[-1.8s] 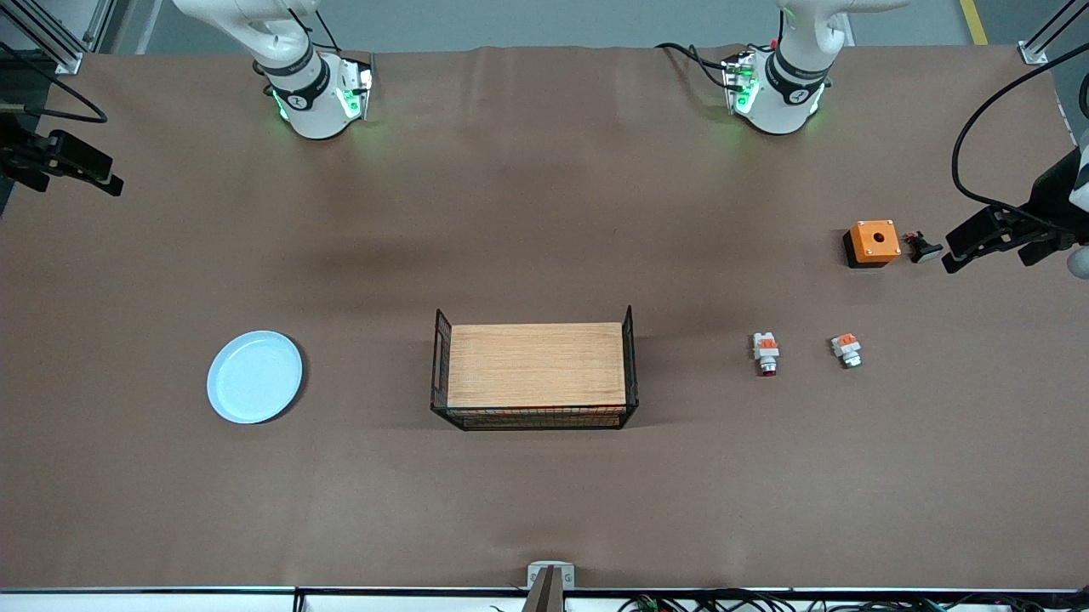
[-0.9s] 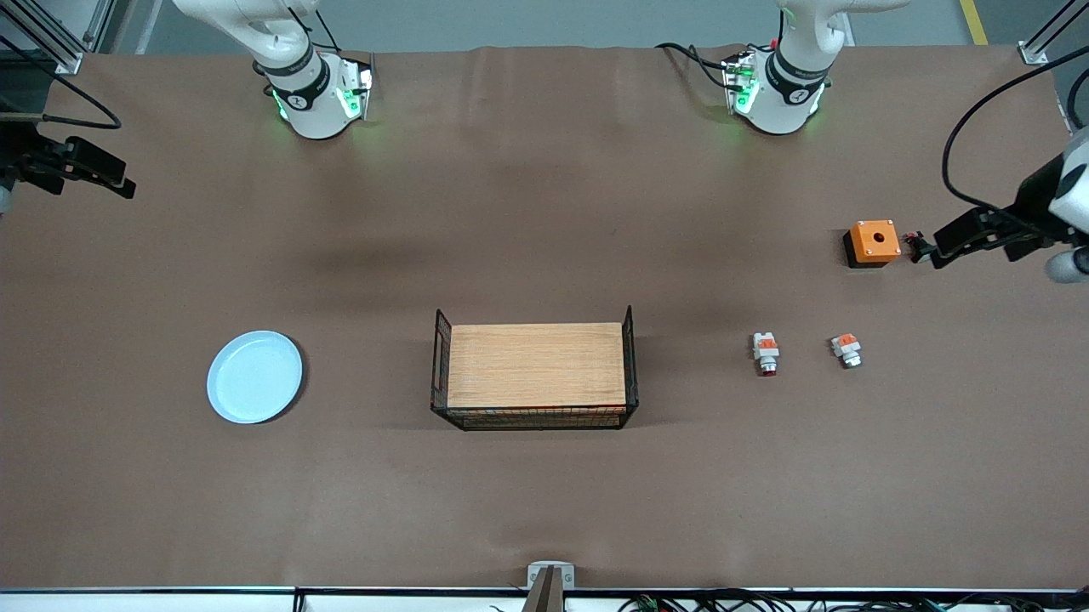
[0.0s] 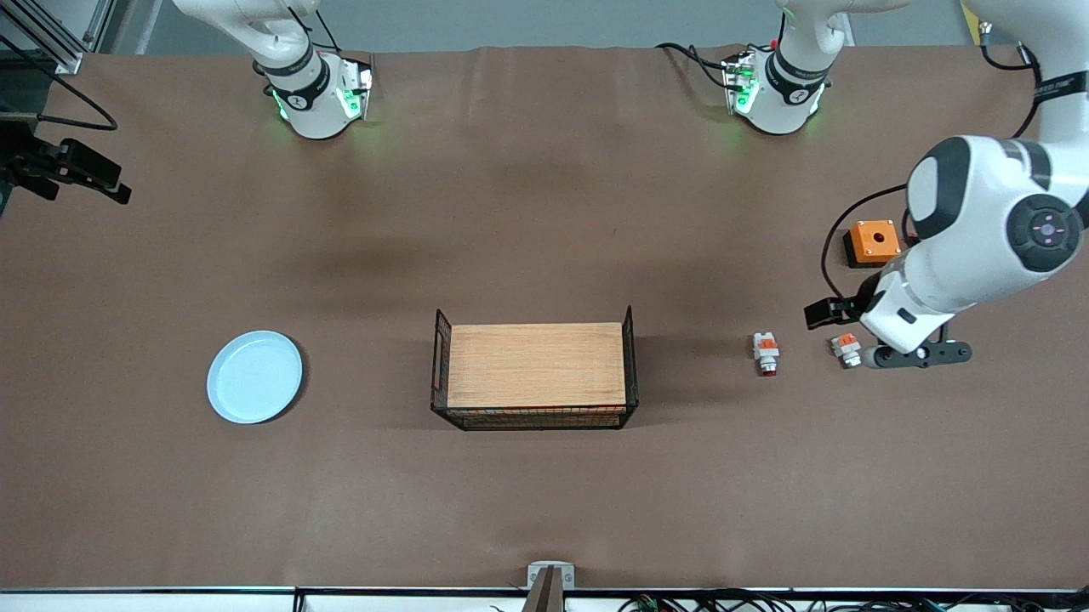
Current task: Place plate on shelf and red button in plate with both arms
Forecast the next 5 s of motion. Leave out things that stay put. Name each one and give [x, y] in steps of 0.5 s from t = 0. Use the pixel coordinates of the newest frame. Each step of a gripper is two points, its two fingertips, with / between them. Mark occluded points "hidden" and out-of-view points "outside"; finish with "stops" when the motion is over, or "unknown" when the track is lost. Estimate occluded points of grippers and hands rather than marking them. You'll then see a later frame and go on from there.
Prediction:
red push button: [766, 352] [766, 352] [766, 352] [766, 352] [765, 353] [768, 358] [785, 360] [806, 357] [822, 354] stops
robot's left gripper: [812, 324]/[865, 320] [775, 338]/[823, 335] [754, 350]/[799, 349] [744, 352]/[787, 351] [746, 352]/[775, 351] [754, 356]/[773, 356] [773, 364]/[793, 363] [792, 354]/[814, 353] [806, 350]/[829, 349] stops
robot's right gripper: [59, 194]/[126, 197] [59, 194]/[126, 198] [59, 194]/[126, 197] [59, 194]/[127, 197] [60, 193]/[128, 197] [52, 188]/[121, 191] [68, 205]/[134, 209] [64, 244]/[125, 253] [90, 297]/[147, 307] [138, 343]/[186, 347] [150, 367]/[195, 370]

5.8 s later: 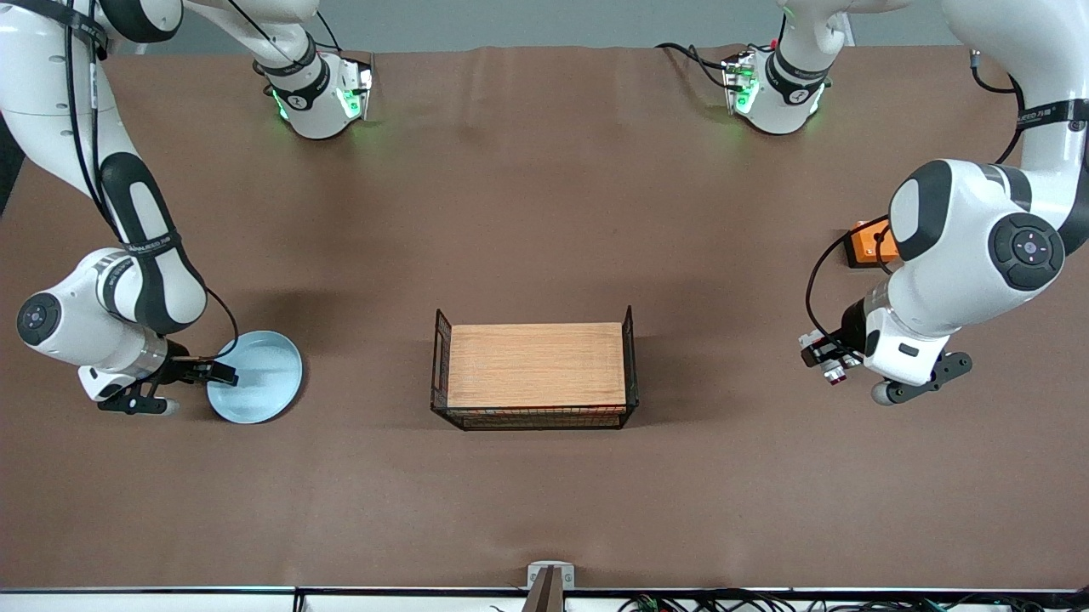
light blue plate: [255, 376] [255, 376] [258, 379] [256, 376] [247, 367] [239, 358] [282, 334] [367, 298] [446, 293] [494, 315] [523, 344]
robot's right gripper: [190, 378]/[231, 381] [200, 381]/[230, 381] [210, 381]/[226, 381] [213, 385]/[214, 385] [201, 387]/[203, 387] [179, 352]/[180, 352] [218, 290]/[219, 291] [340, 241]/[341, 243] [433, 231]/[433, 233] [488, 256]/[488, 258] [523, 290]/[523, 291]

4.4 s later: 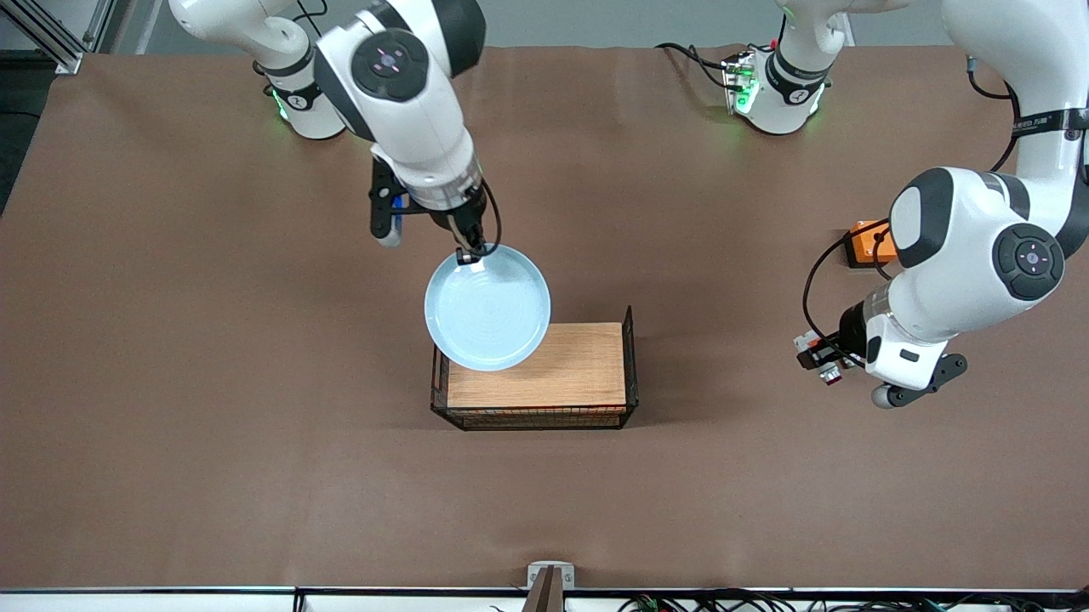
light blue plate: [487, 308] [516, 337] [527, 349] stops
red push button: [818, 359] [821, 359] [821, 359] [820, 359] [820, 359] [817, 359] [799, 357] [753, 344] [687, 323] [626, 320] [575, 328]
robot's left gripper: [802, 362]/[822, 351] [803, 362]/[822, 352] [803, 362]/[822, 352] [803, 362]/[822, 352] [803, 362]/[822, 352] [802, 362]/[821, 352] [787, 362]/[804, 349] [741, 352]/[756, 334] [672, 335]/[685, 314] [607, 328]/[614, 304] [557, 342]/[561, 318]
robot's right gripper: [479, 249]/[479, 250] [514, 284]/[514, 286] [533, 293]/[533, 295] [531, 302]/[531, 303] [528, 298]/[527, 317] [526, 283]/[526, 331] [499, 277]/[509, 327] [385, 286]/[414, 336] [222, 283]/[273, 318] [107, 285]/[170, 300] [77, 288]/[146, 293]

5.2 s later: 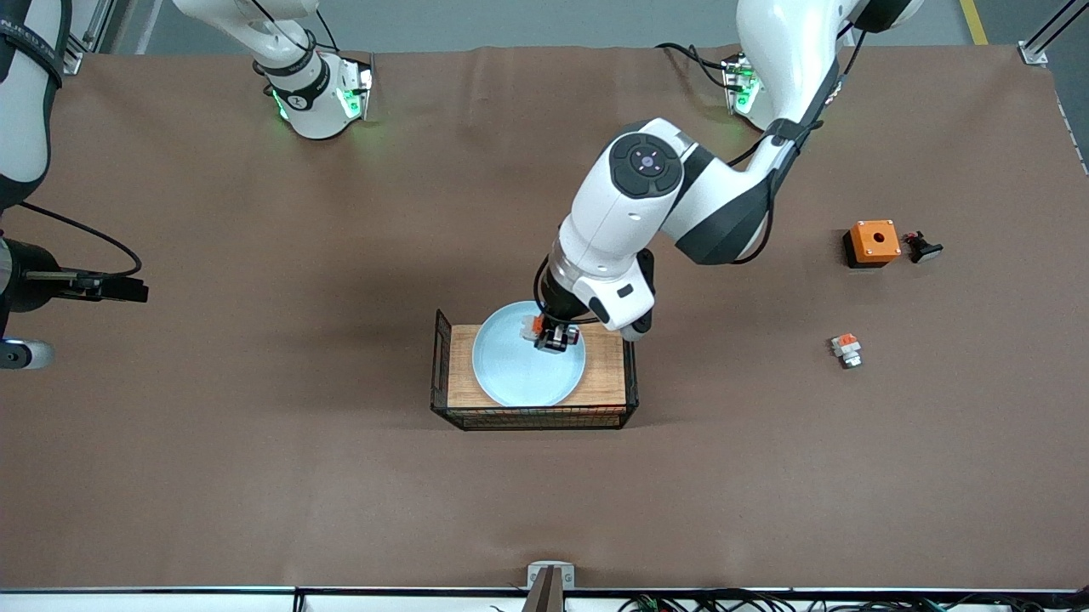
red push button: [551, 332] [542, 341] stops
robot's left gripper: [540, 345]/[543, 322] [527, 361]/[530, 339] [520, 362]/[524, 341] [526, 361]/[530, 340] [531, 358]/[534, 337] [530, 374]/[538, 326] [588, 377]/[595, 322] [718, 340]/[747, 290] [810, 289]/[860, 263] [883, 278]/[939, 264] [911, 266]/[971, 253]
robot's right gripper: [74, 289]/[143, 294] [76, 289]/[145, 293] [54, 273]/[126, 279] [28, 221]/[104, 226] [52, 200]/[125, 203] [55, 189]/[126, 194] [44, 190]/[114, 195] [41, 190]/[111, 195] stops

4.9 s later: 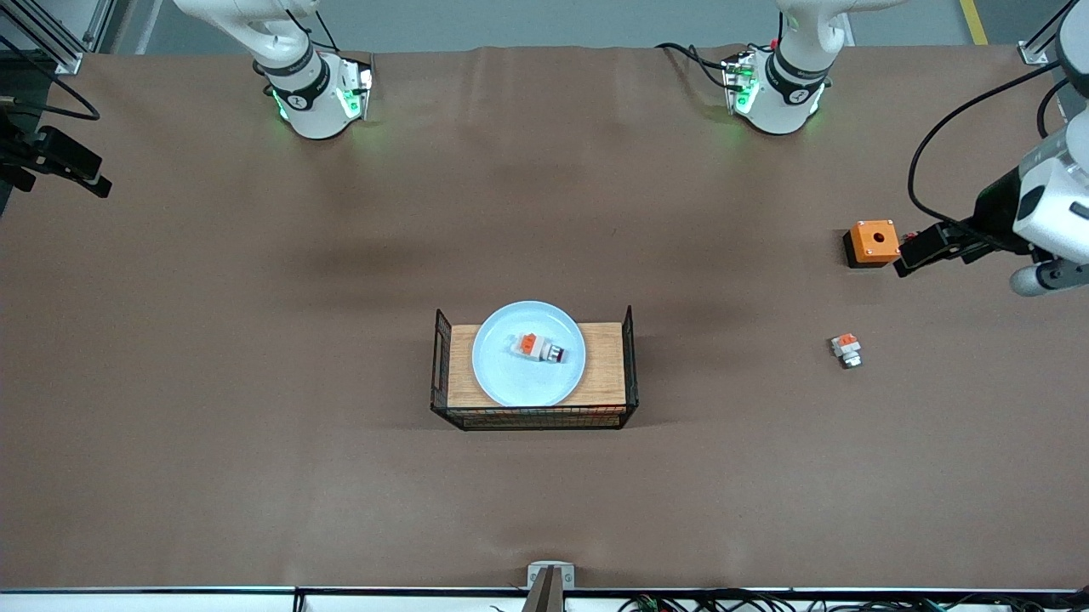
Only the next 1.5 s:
robot's left gripper: [899, 271]/[958, 259] [934, 255]/[998, 245] [914, 263]/[980, 255] [907, 263]/[976, 257]

